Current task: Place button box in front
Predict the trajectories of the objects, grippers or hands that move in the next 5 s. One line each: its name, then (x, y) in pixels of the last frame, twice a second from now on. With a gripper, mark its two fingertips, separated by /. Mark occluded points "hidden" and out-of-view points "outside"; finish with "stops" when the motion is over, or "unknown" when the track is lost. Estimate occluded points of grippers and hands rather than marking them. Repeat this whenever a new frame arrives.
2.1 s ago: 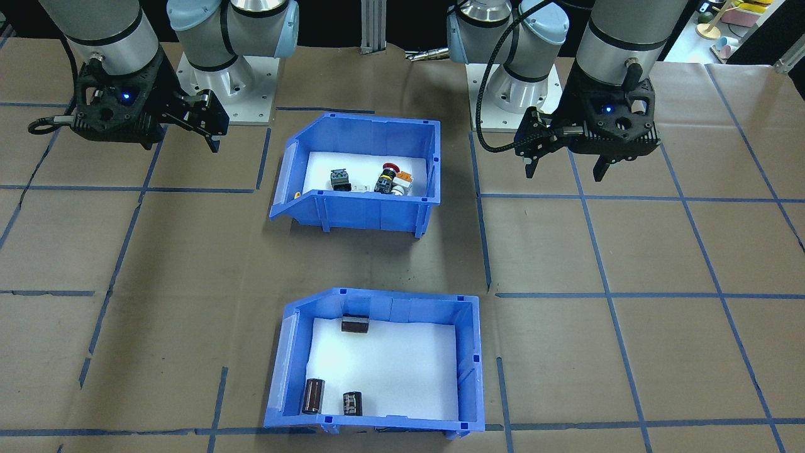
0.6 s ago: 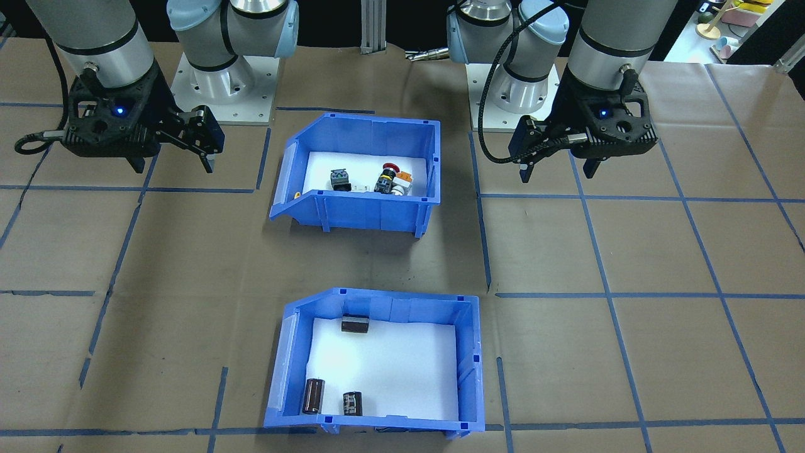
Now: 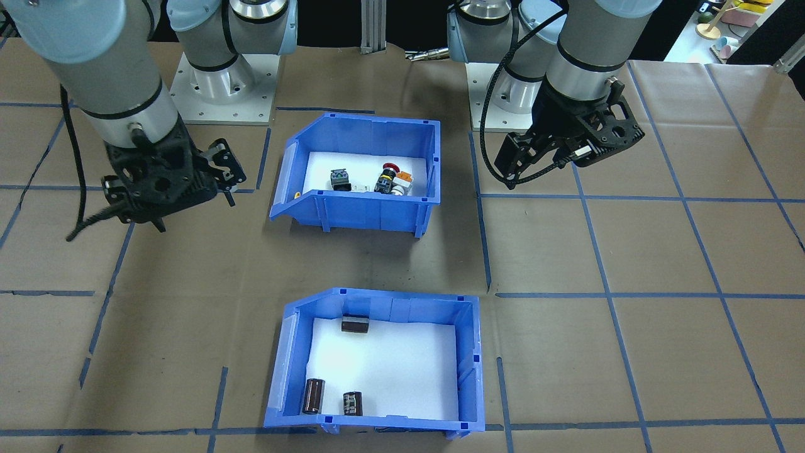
blue bin with push buttons: (358, 174) (358, 174) (358, 174) (358, 174) (358, 174) (358, 174) (358, 174) (358, 174) (363, 178) (370, 186) (378, 193)
blue bin with black capacitors: (377, 361) (377, 361) (377, 361) (377, 361) (377, 361) (377, 361) (346, 369) (311, 378) (266, 362) (215, 331) (165, 300)
robot's left gripper: (559, 167)/(512, 185) (514, 147)/(487, 180) (448, 123)/(437, 157) (416, 106)/(416, 138) (387, 100)/(391, 133) (384, 100)/(388, 134) (385, 101)/(388, 134) (383, 112)/(386, 143) (383, 130)/(384, 138) (386, 136)/(386, 136) (397, 146)/(397, 146)
robot's right gripper: (226, 201)/(162, 222) (297, 229)/(254, 273) (341, 239)/(321, 291) (388, 267)/(380, 317) (400, 283)/(395, 329) (399, 307)/(398, 313) (405, 312)/(405, 316) (363, 313)/(363, 317) (255, 302)/(254, 306) (171, 253)/(170, 257) (165, 232)/(164, 236)

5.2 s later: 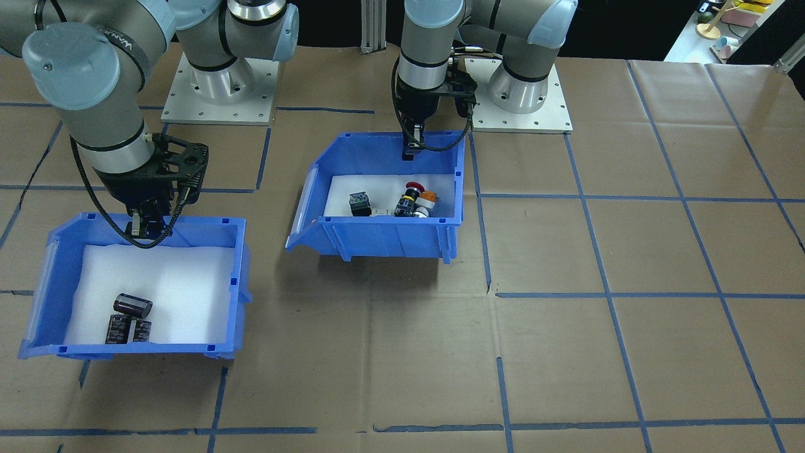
blue bin with push buttons: (381, 196) (377, 255) (373, 313) (364, 337) (353, 348) (344, 358) stops
blue bin with black capacitors: (141, 286) (141, 286) (141, 286) (134, 286) (125, 286) (119, 284) (122, 272) (137, 243) (153, 215) (200, 199) (256, 187)
robot's left gripper: (408, 158)/(408, 158) (424, 197)/(424, 197) (400, 257)/(400, 257) (373, 293)/(373, 293) (369, 294)/(369, 295) (364, 301)/(365, 301) (359, 283)/(364, 317) (360, 269)/(366, 315) (405, 231)/(392, 275) (460, 229)/(411, 249) (513, 187)/(452, 182)
robot's right gripper: (169, 231)/(168, 235) (170, 231)/(169, 235) (170, 231)/(169, 235) (166, 232)/(165, 236) (151, 232)/(149, 236) (142, 231)/(140, 235) (144, 217)/(142, 221) (145, 194)/(144, 197) (171, 165)/(169, 168) (212, 153)/(211, 157) (275, 141)/(274, 144)

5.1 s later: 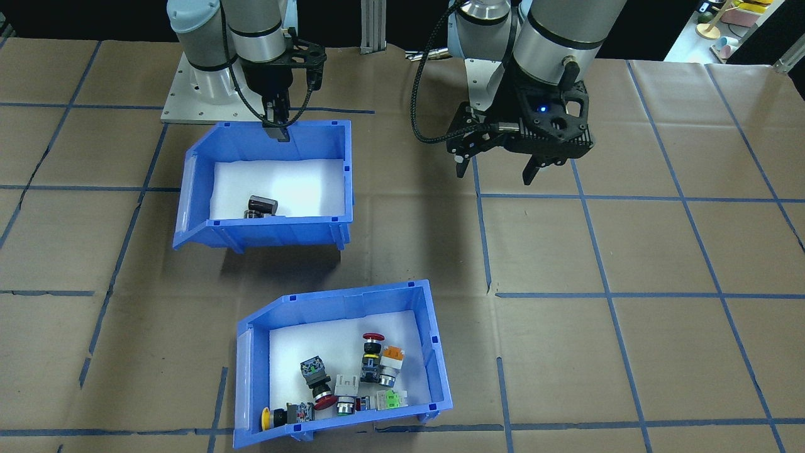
blue bin with black capacitors: (267, 185) (287, 183) (308, 182) (328, 180) stops
robot's left gripper: (522, 182)/(461, 175) (547, 174)/(488, 168) (558, 158)/(500, 156) (552, 156)/(496, 154) (544, 150)/(488, 145) (555, 150)/(498, 147) (554, 151)/(497, 148) (554, 152)/(497, 148) stops
robot's right gripper: (285, 139)/(285, 142) (326, 133)/(325, 137) (342, 125)/(341, 140) (348, 118)/(344, 147) (332, 96)/(325, 127) (281, 99)/(255, 132) (242, 123)/(190, 149) (223, 132)/(157, 140) (202, 136)/(138, 128) stops

